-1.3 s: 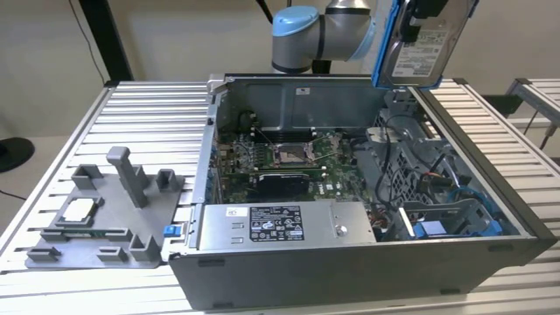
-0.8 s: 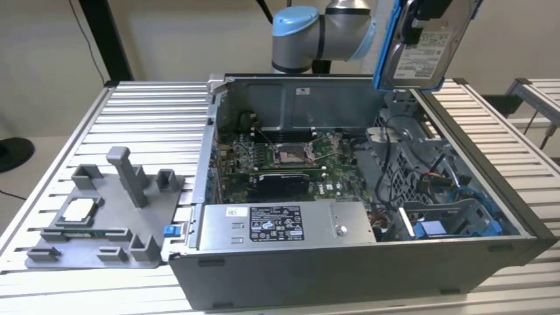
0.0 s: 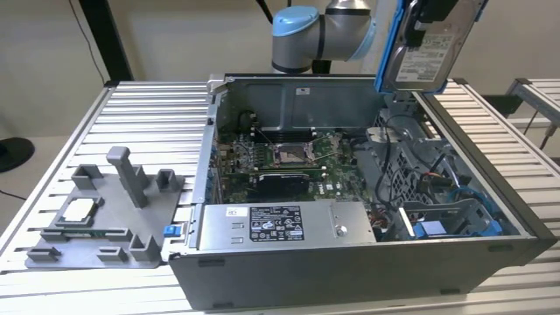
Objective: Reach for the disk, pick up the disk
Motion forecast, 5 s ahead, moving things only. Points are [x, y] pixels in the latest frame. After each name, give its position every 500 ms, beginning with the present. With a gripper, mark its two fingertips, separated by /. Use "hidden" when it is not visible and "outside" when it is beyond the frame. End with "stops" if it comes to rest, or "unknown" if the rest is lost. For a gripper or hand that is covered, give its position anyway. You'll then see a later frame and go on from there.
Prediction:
hard disk in blue caddy: [428, 41] [430, 43] [432, 44] [434, 46] [437, 47] [440, 49] [443, 52] [445, 54] [448, 56] [451, 58] [454, 60]
gripper: [413, 43]/[413, 43] [415, 45]/[415, 45] [417, 47]/[417, 47] [419, 49]/[419, 49] [421, 52]/[421, 52] [424, 54]/[424, 54] [426, 57]/[426, 57] [429, 60]/[429, 60] [431, 62]/[431, 62] [434, 65]/[434, 65] [436, 68]/[436, 68]

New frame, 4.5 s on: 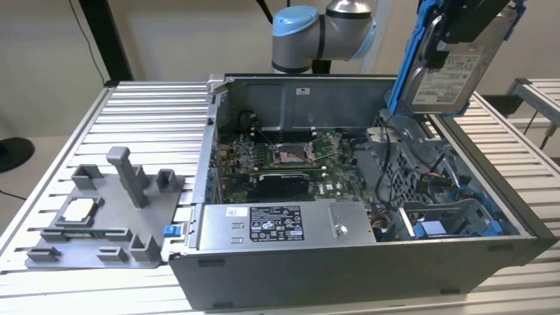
hard disk in blue caddy: [451, 58] [454, 60] [457, 63] [460, 65] [463, 68] [467, 71] [470, 73] [475, 77] [480, 82] [488, 90] [497, 99]
gripper: [434, 65]/[434, 65] [436, 68]/[436, 68] [439, 71]/[439, 71] [442, 74]/[442, 74] [444, 77]/[444, 77] [447, 80]/[447, 80] [449, 83]/[449, 83] [453, 87]/[453, 87] [457, 92]/[457, 92] [465, 100]/[465, 100] [474, 111]/[474, 111]

